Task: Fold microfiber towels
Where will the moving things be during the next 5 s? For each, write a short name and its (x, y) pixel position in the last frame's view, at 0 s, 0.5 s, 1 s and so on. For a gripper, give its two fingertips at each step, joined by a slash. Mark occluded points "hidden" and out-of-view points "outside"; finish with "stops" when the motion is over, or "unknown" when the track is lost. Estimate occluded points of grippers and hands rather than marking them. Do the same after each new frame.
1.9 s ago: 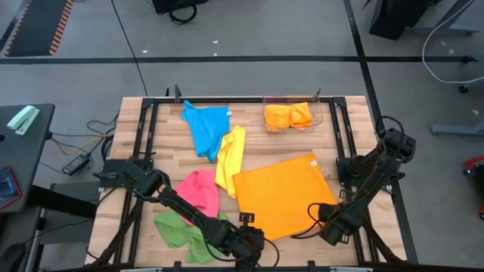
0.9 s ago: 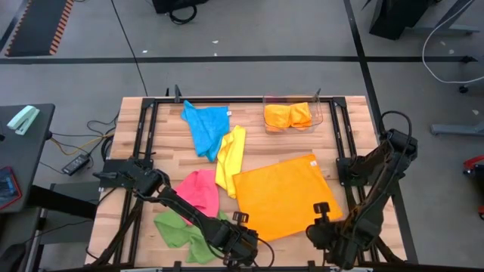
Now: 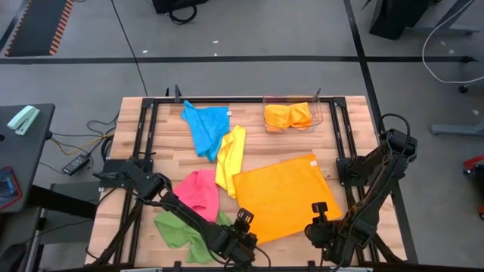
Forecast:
large orange microfiber towel with white tag: (284, 197) (284, 197) (284, 197) (284, 198) (284, 199) (284, 199) (284, 200) (284, 204) (284, 206) (284, 207) (282, 210)
robot's left gripper: (247, 225)/(245, 230) (247, 223)/(245, 228) (246, 224)/(246, 225) (244, 228)/(243, 231) (233, 221)/(230, 228) (229, 220)/(227, 225) (232, 215)/(230, 220) (236, 205)/(233, 214) (236, 200)/(232, 208) (235, 202)/(232, 209) (233, 202)/(232, 204)
robot's right gripper: (310, 234)/(309, 228) (310, 234)/(308, 228) (302, 240)/(300, 234) (280, 247)/(278, 241) (265, 251)/(261, 242) (255, 246)/(252, 238) (255, 245)/(255, 244) (266, 255)/(266, 255) (277, 260)/(277, 259) stops

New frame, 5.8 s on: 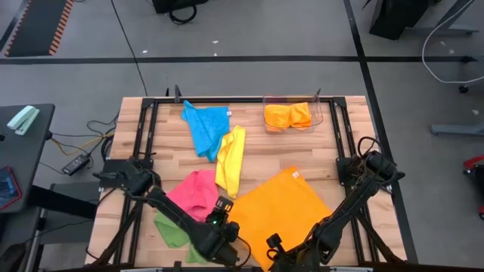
large orange microfiber towel with white tag: (278, 215) (263, 226) (270, 225) (279, 223) (281, 222) stops
robot's left gripper: (222, 209)/(222, 210) (212, 215)/(212, 216) (224, 215)/(224, 215) (247, 200)/(247, 200) (258, 187)/(258, 187) (266, 184)/(266, 185) (273, 183)/(273, 185) (277, 179)/(277, 181) (277, 176)/(277, 185) (277, 186)/(276, 195) (277, 214)/(275, 223)
robot's right gripper: (269, 270)/(268, 270) outside outside (299, 261)/(299, 259) (308, 240)/(307, 238) (312, 241)/(312, 240) (316, 242)/(315, 237) (325, 242)/(324, 232) (307, 241)/(306, 231) (319, 227)/(319, 218) (325, 229)/(325, 220)

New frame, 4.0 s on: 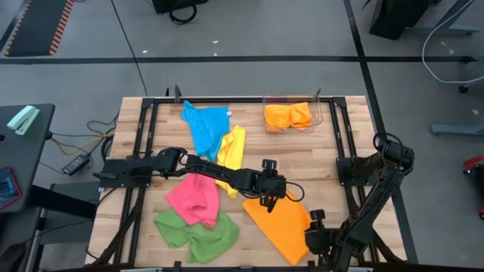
robot's left gripper: (277, 176)/(277, 185) (277, 186)/(276, 195) (277, 214)/(275, 223) (275, 225)/(272, 234) (274, 225)/(272, 233) (274, 226)/(271, 235) (273, 241)/(268, 253) (267, 241)/(265, 254) (265, 242)/(262, 254) (270, 239)/(269, 252) (280, 244)/(280, 260)
robot's right gripper: (307, 241)/(306, 231) (319, 227)/(319, 218) (325, 229)/(325, 220) (322, 246)/(318, 237) (320, 234)/(317, 227) (319, 233)/(319, 233) (314, 246)/(314, 246) (297, 235)/(297, 234) (295, 220)/(295, 219) (292, 219)/(292, 218) (291, 219)/(291, 218)

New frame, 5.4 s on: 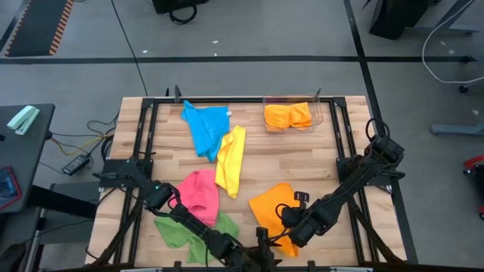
robot's left gripper: (283, 244)/(283, 259) (284, 253)/(283, 265) (286, 249)/(285, 258) (282, 250)/(282, 251) (272, 234)/(272, 234) (264, 227)/(264, 228) (260, 223)/(261, 231) (258, 227)/(260, 238) (267, 221)/(269, 229) (256, 215)/(257, 221) (255, 220)/(255, 224)
robot's right gripper: (291, 219)/(291, 218) (290, 219)/(290, 218) (290, 219)/(290, 219) (294, 217)/(294, 217) (300, 213)/(300, 213) (295, 210)/(295, 209) (296, 207)/(296, 200) (295, 223)/(294, 215) (292, 239)/(290, 230) (291, 229)/(289, 221) (289, 215)/(289, 207)

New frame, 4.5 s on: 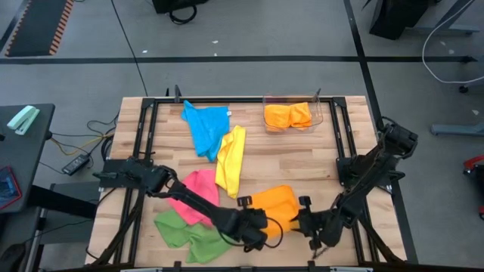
robot's left gripper: (256, 215)/(257, 221) (255, 220)/(255, 224) (255, 226)/(255, 229) (260, 223)/(260, 227) stops
robot's right gripper: (291, 229)/(289, 221) (289, 215)/(289, 207) (290, 217)/(289, 210) (282, 231)/(280, 223) (278, 230)/(277, 223) (281, 226)/(280, 218) (280, 210)/(280, 203) (281, 207)/(282, 200) (286, 202)/(287, 195) (289, 199)/(290, 194) (288, 197)/(288, 197)

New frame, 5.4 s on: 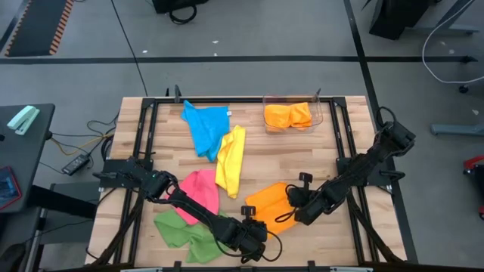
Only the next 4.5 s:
robot's left gripper: (259, 226)/(259, 229) (259, 227)/(259, 229) (259, 226)/(259, 230) (258, 228)/(258, 234) (255, 225)/(255, 229) (252, 222)/(252, 225) (252, 225)/(252, 228) (249, 211)/(249, 216) (251, 213)/(251, 221) (253, 215)/(252, 219)
robot's right gripper: (290, 195)/(290, 195) (291, 191)/(291, 191) (292, 193)/(292, 188) (292, 201)/(292, 194) (289, 209)/(289, 201) stops

